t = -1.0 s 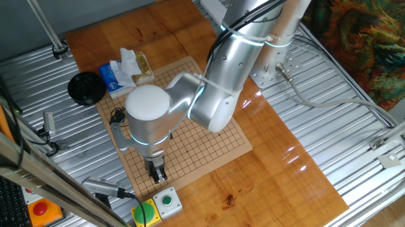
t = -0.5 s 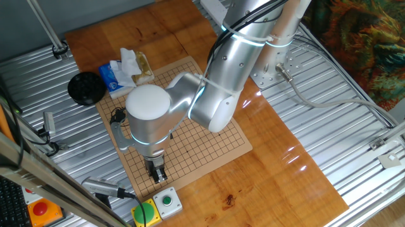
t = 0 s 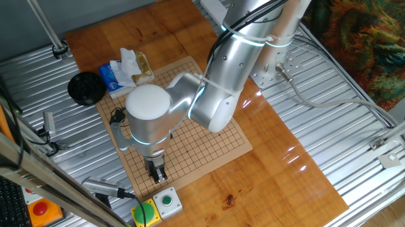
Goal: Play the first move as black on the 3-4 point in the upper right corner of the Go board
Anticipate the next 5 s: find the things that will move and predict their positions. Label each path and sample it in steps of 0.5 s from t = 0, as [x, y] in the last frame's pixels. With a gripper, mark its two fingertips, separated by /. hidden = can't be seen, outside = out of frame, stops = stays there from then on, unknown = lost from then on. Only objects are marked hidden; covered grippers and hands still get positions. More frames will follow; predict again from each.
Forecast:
gripper: [156, 177]/[156, 176] [157, 179]/[155, 174] [157, 179]/[154, 175] [157, 179]/[154, 174] [156, 179]/[153, 175] [155, 177]/[153, 172] [155, 177]/[152, 172] [156, 178]/[153, 173] [156, 178]/[153, 173] [157, 179]/[152, 170] [155, 172]/[150, 163]

